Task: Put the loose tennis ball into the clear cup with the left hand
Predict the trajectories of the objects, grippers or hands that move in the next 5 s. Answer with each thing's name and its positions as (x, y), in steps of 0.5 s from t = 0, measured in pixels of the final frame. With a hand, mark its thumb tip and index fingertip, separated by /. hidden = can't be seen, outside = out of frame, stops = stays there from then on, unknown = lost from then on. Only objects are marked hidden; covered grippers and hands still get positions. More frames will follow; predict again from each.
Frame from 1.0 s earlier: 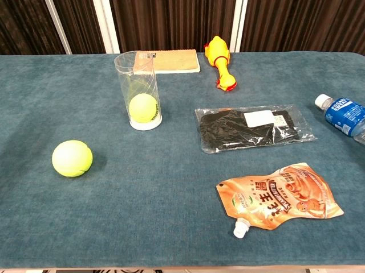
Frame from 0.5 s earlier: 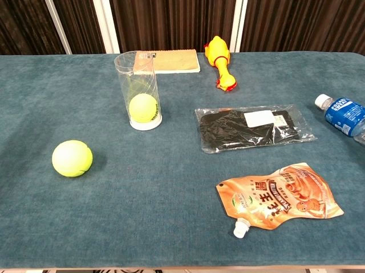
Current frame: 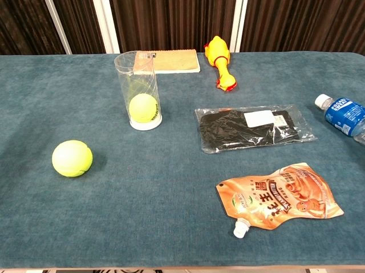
yellow tennis ball: (72, 158) (72, 158) (72, 158) (72, 158) (68, 159) (60, 129) (68, 38) (127, 27) (138, 53) (137, 81) (137, 82)
left robot hand: outside outside (27, 173)/(74, 108) (59, 185)/(106, 128) (69, 180)/(100, 150) (68, 148)/(84, 125) (82, 60)/(93, 32) (138, 49)/(149, 24) (145, 64)/(159, 37) (138, 68)/(160, 30) (97, 27)/(108, 0)

